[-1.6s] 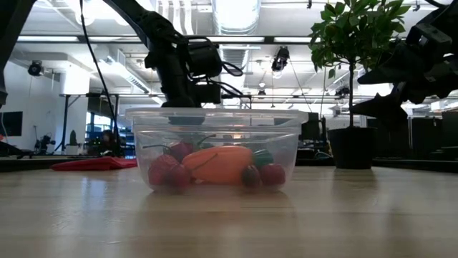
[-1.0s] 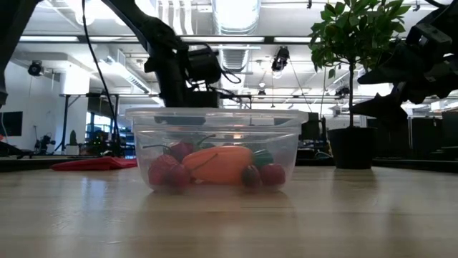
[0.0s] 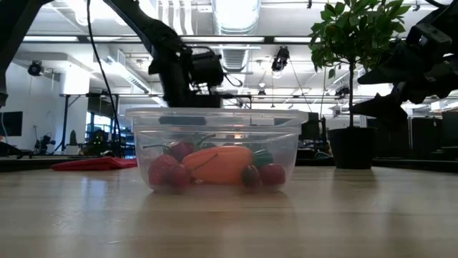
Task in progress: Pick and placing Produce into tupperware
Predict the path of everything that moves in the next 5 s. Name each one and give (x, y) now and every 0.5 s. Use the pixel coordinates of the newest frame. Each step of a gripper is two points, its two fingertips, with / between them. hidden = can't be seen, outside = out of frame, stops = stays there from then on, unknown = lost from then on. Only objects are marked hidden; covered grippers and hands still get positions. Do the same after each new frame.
red strawberry: hidden hidden (195, 94) (218, 125) (232, 143) stops
robot's left gripper: (200, 159)/(198, 161) (210, 110)/(209, 107) (193, 103)/(191, 92) (201, 100)/(200, 82) (187, 127)/(185, 124) (196, 150)/(194, 150) (199, 158)/(198, 161) (200, 168)/(197, 172) (201, 167)/(200, 169) (204, 123)/(203, 122) (199, 87)/(197, 71)

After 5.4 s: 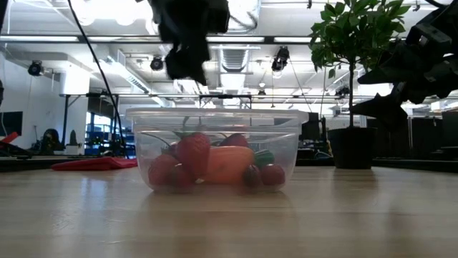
robot's left gripper: (204, 88)/(206, 66) (216, 118)/(216, 116) (210, 158)/(206, 160) (212, 163)/(209, 165) (214, 164)/(211, 166) (210, 173)/(209, 175) (212, 169)/(211, 171) (214, 119)/(214, 118) (205, 96)/(205, 87) (175, 117)/(184, 115) (173, 149)/(185, 148)

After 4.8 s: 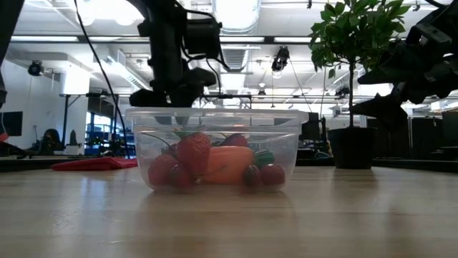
robot's left gripper: (171, 136)/(183, 133) (171, 166)/(183, 166) (180, 168)/(192, 168) (175, 171)/(187, 172) (183, 170)/(190, 171) (226, 107)/(229, 100) (225, 103)/(228, 94) (229, 95)/(240, 74) (187, 35)/(189, 7) (141, 10)/outside (125, 40)/(114, 15)

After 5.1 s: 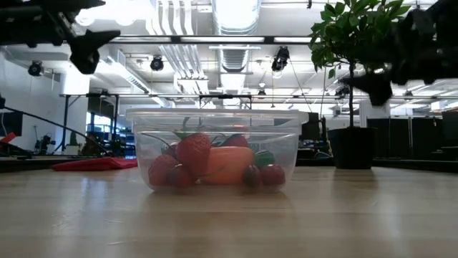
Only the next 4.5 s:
robot's left gripper: (123, 38)/(111, 13) (115, 53)/(105, 30) (117, 80)/(111, 60) (119, 85)/(112, 71) (121, 87)/(114, 74) (122, 91)/(116, 79) (122, 97)/(116, 85) (122, 101)/(116, 90) stops
robot's right gripper: (346, 63)/(338, 86) (359, 49)/(347, 71) (366, 53)/(352, 71) stops

